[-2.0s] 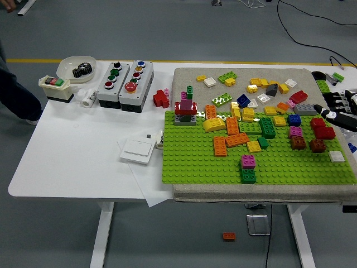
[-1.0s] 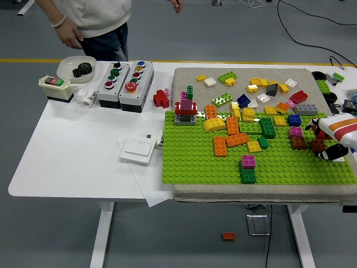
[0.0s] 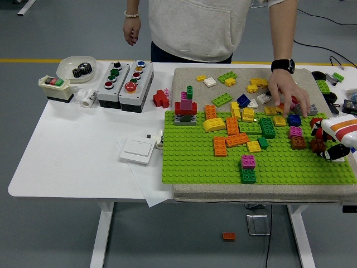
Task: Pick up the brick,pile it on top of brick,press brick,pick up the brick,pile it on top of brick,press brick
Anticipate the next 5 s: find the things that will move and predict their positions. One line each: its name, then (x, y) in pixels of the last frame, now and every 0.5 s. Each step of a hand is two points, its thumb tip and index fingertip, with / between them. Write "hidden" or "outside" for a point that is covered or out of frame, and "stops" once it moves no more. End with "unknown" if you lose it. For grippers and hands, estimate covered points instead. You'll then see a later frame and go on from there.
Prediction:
brown square brick: (318, 146) (318, 146) (318, 146) (318, 146) (318, 146) (317, 146) (316, 144) (310, 140) (290, 141) (262, 160) (250, 169)
pink square brick: (296, 132) (295, 129) (290, 129) (281, 138) (277, 142) (277, 142) (277, 142) (277, 142) (277, 142) hidden hidden
white robot hand with orange and red stripes: (317, 154)/(312, 135) (318, 154)/(313, 135) (317, 153)/(313, 136) (316, 152)/(313, 137) (315, 153)/(313, 138) (315, 153)/(312, 139) (313, 151)/(311, 136) (308, 147)/(305, 133) (288, 149)/(285, 134) (259, 167)/(256, 151) (247, 175)/(245, 160)
human hand with black watch on the right: (277, 105)/(285, 117) (272, 116)/(286, 131) (266, 113)/(282, 129) (260, 115)/(275, 133) (257, 78)/(273, 88) (265, 64)/(274, 67) (259, 64)/(277, 67) stops
human hand with bead bracelet on the left: (136, 39)/(134, 44) (149, 38)/(148, 42) (152, 40)/(151, 45) (152, 39)/(151, 44) (140, 43)/(145, 50) (136, 57)/(133, 61) (138, 61)/(129, 63) (139, 61)/(132, 61) stops

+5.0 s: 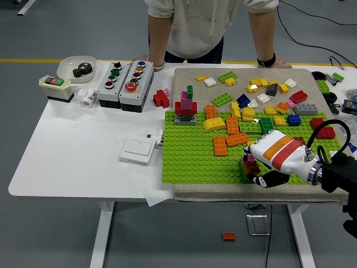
human hand with black watch on the right: (258, 65)/(277, 67) (258, 65)/(277, 67) (258, 65)/(277, 67) (258, 65)/(277, 67) (258, 65)/(277, 67) (258, 65)/(277, 67) (258, 65)/(277, 67) (258, 65)/(277, 67) (258, 65)/(277, 67) (259, 72)/(280, 75) (266, 101)/(292, 107)

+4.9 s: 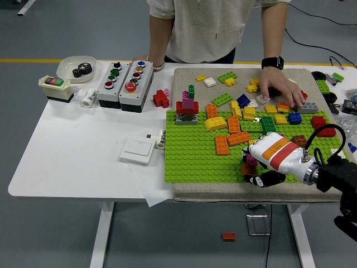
white robot hand with orange and red stripes: (245, 176)/(244, 161) (248, 175)/(247, 160) (248, 174)/(248, 159) (249, 174)/(249, 159) (249, 175)/(246, 157) (250, 176)/(245, 155) (251, 176)/(244, 152) (251, 176)/(243, 151) (251, 176)/(242, 150) (252, 176)/(247, 145) (253, 178)/(251, 143)
human hand with black watch on the right: (266, 99)/(292, 107) (265, 106)/(291, 111) stops

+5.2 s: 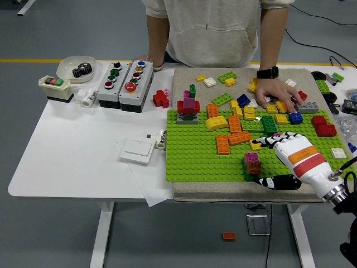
white robot hand with orange and red stripes: (253, 180)/(252, 142) (254, 181)/(256, 146) (254, 182)/(260, 153) (252, 180)/(259, 155) (252, 175)/(258, 157) (254, 173)/(257, 159) (254, 173)/(256, 159) (254, 173)/(256, 161) stops

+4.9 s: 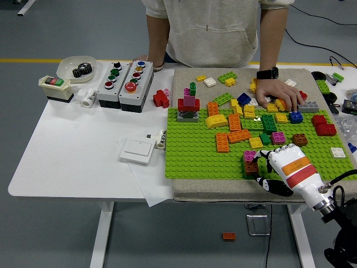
white robot hand with orange and red stripes: (253, 174)/(253, 162) (252, 174)/(252, 154) (244, 180)/(243, 150) (233, 190)/(235, 165) (236, 193)/(238, 170) (240, 193)/(243, 172) (242, 194)/(246, 174) (243, 195)/(247, 175) (242, 195)/(247, 175) (245, 186)/(249, 166) (263, 155)/(266, 130)

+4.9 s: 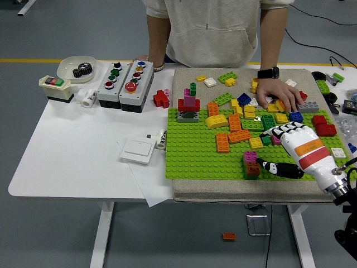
long dark green brick: (269, 125) (269, 126) (269, 126) (269, 126) (269, 126) (269, 126) (269, 126) (269, 124) (266, 115) (267, 116) (268, 118)
white robot hand with orange and red stripes: (257, 160)/(260, 136) (288, 135)/(292, 107) (293, 143)/(294, 116) (290, 147)/(291, 123) (281, 147)/(281, 126) (277, 147)/(278, 129) (278, 148)/(279, 131) (277, 148)/(281, 133) (281, 148)/(282, 133) (291, 151)/(288, 125) (297, 151)/(295, 126)
human hand with black watch on the right: (266, 108)/(289, 112) (266, 109)/(290, 113) (266, 109)/(289, 111) (266, 108)/(289, 110) (266, 108)/(287, 110) (266, 108)/(288, 110) (257, 99)/(278, 111) (249, 101)/(268, 117) (247, 101)/(264, 110) (253, 107)/(265, 111) (258, 113)/(268, 113)

